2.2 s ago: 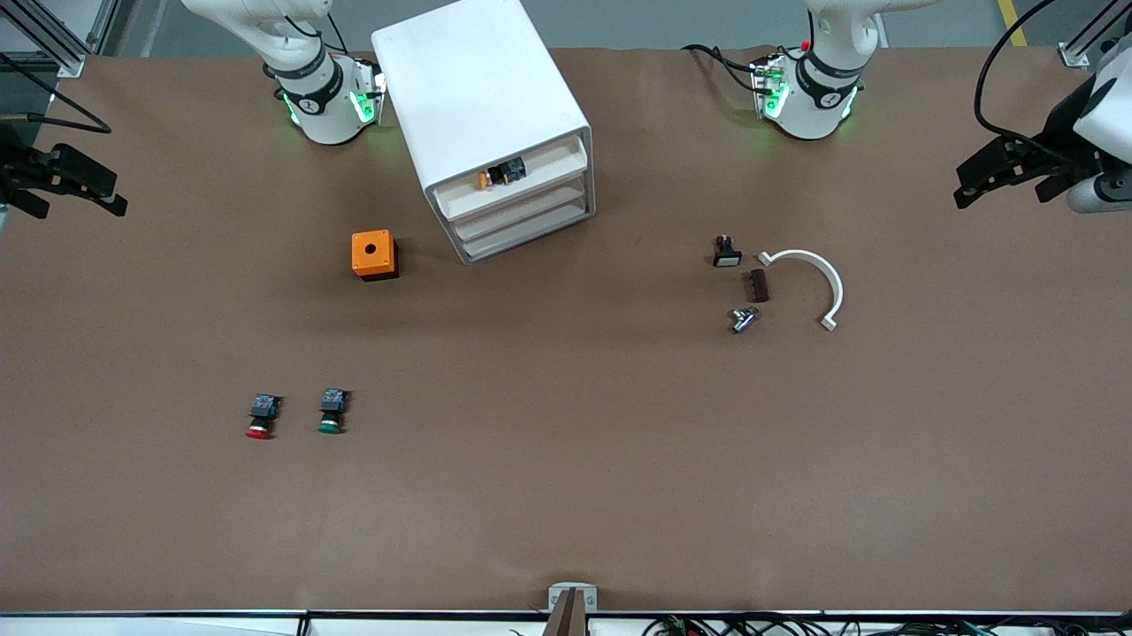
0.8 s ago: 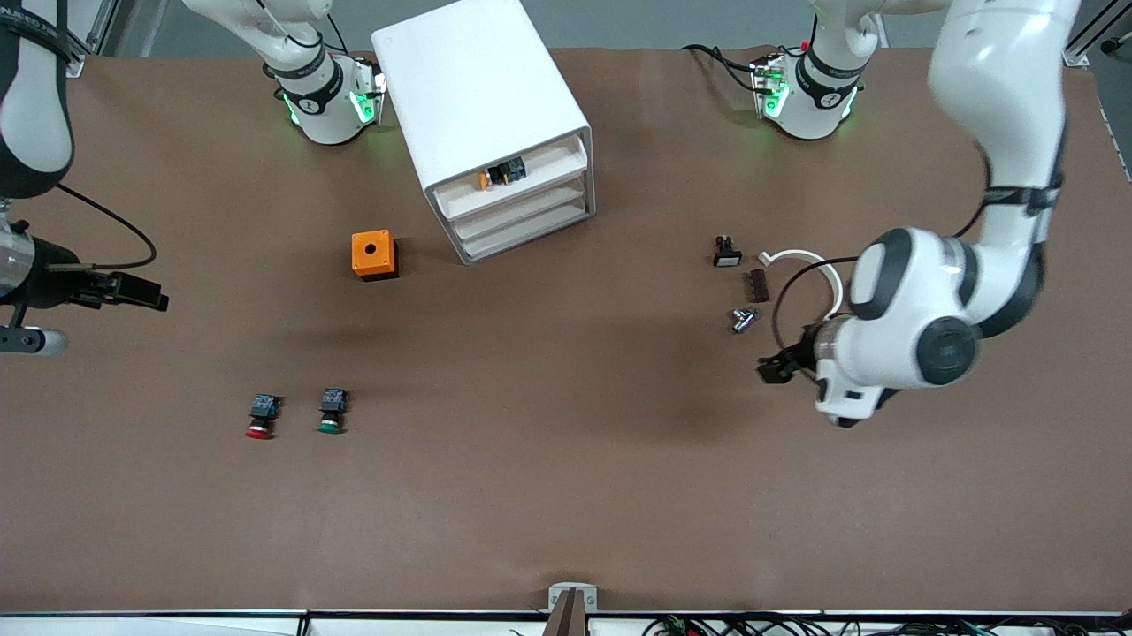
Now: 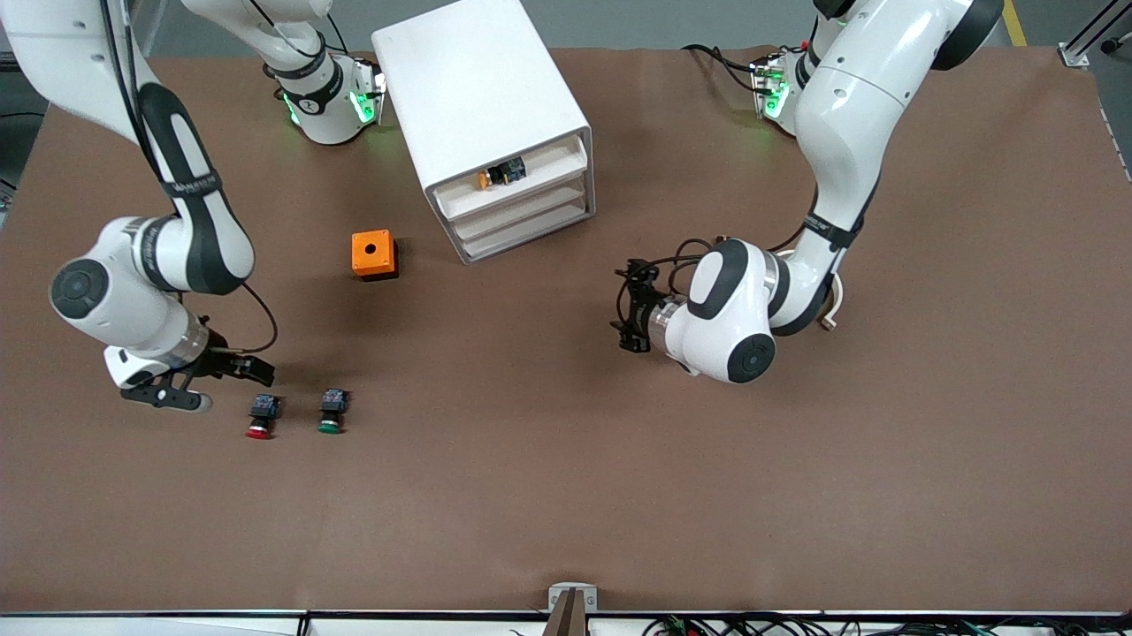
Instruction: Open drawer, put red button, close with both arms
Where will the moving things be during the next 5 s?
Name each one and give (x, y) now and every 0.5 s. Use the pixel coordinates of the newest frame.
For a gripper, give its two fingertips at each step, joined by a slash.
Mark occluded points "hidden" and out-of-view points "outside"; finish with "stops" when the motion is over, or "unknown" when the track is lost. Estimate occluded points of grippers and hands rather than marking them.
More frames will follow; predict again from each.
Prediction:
red push button: (262, 417) (262, 417) (262, 417) (265, 398) (303, 347) (383, 311) (434, 283) (476, 259) (511, 247) (540, 246) (545, 256)
white drawer: (502, 168) (502, 168) (502, 168) (502, 168) (502, 168) (502, 168) (518, 196) (535, 231) stops
robot's left gripper: (613, 319)/(617, 272) (572, 277)/(561, 241) (545, 237)/(540, 217) (528, 217)/(524, 200) (519, 200)/(515, 185) (516, 194)/(515, 189) (538, 240)/(537, 235) (558, 278)/(557, 273) (573, 307)/(570, 287) (607, 343)/(603, 307) (655, 370)/(654, 324)
robot's right gripper: (221, 374)/(267, 381) (242, 396)/(285, 405) (259, 404)/(279, 409) (262, 378)/(280, 386) (309, 322)/(327, 336) (396, 288)/(411, 305) (445, 263)/(458, 280) (491, 242)/(502, 260) (529, 220)/(539, 238) (550, 231)/(560, 249) (527, 230)/(555, 269)

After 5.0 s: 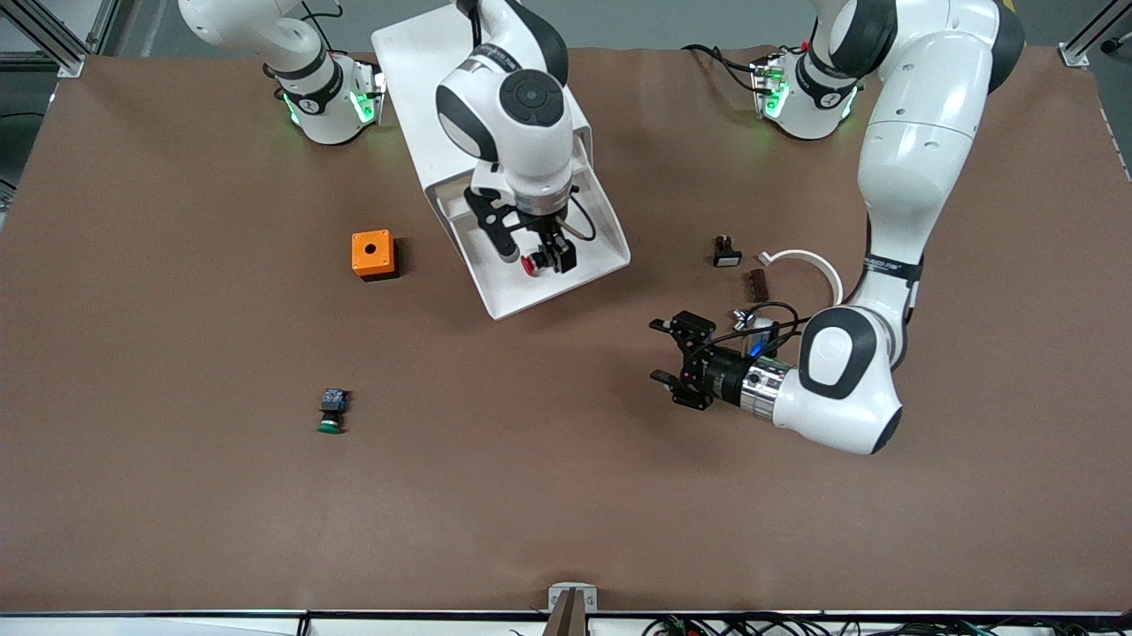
red push button: (545, 256) (545, 256) (545, 256) (545, 256) (543, 253) (527, 224) hidden hidden (522, 219) (522, 219) hidden
white drawer: (538, 238) (538, 238) (538, 238) (538, 238) (536, 235) (520, 204) (516, 198) (516, 198) (516, 198) (513, 192) (505, 175)
robot's left gripper: (653, 370)/(652, 324) (679, 368)/(694, 318) (648, 360)/(681, 321) (588, 340)/(632, 317) (549, 304)/(595, 287) (528, 264)/(574, 247) (516, 238)/(562, 222) (518, 241)/(564, 224) (529, 271)/(575, 253) (525, 269)/(571, 252) (506, 236)/(550, 219)
robot's right gripper: (531, 229)/(557, 267) (349, 281)/(402, 307) (162, 285)/(228, 287) (104, 263)/(171, 261) (102, 262)/(169, 260) (84, 258)/(152, 257) (84, 262)/(151, 262) (65, 217)/(135, 217) (58, 202)/(130, 202) (61, 202)/(132, 202) (74, 204)/(146, 201)

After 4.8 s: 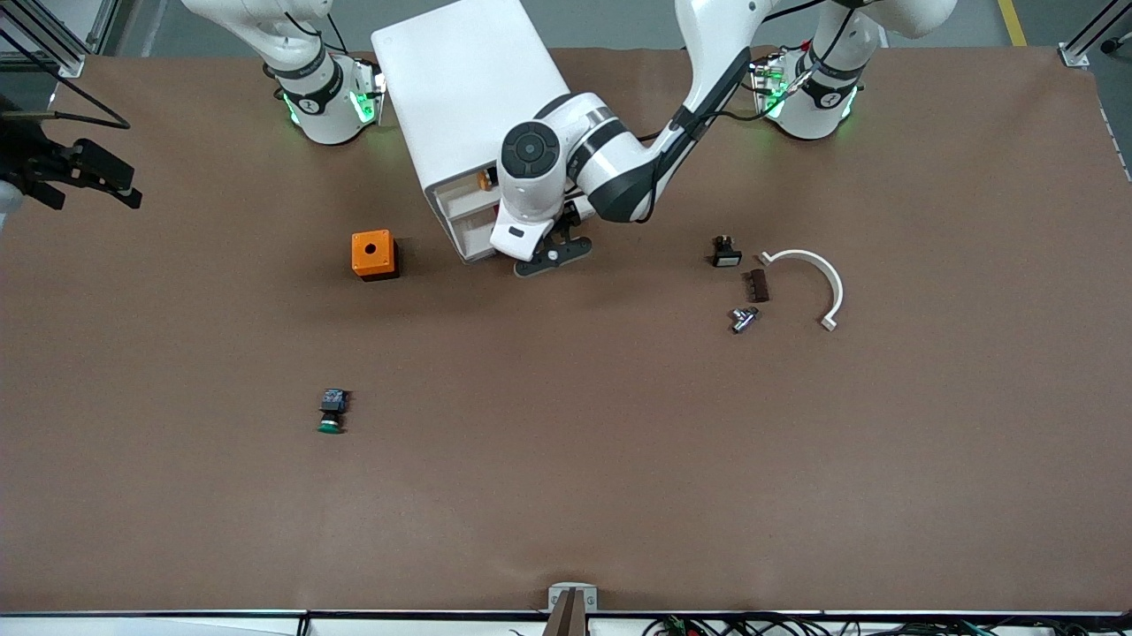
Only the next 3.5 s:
robot's left gripper: (512, 247)/(556, 230) (498, 220)/(543, 204) (495, 212)/(539, 197) (520, 249)/(566, 229) (658, 340)/(705, 309) (817, 337)/(874, 311) (923, 277)/(994, 265) (959, 206)/(1036, 198)

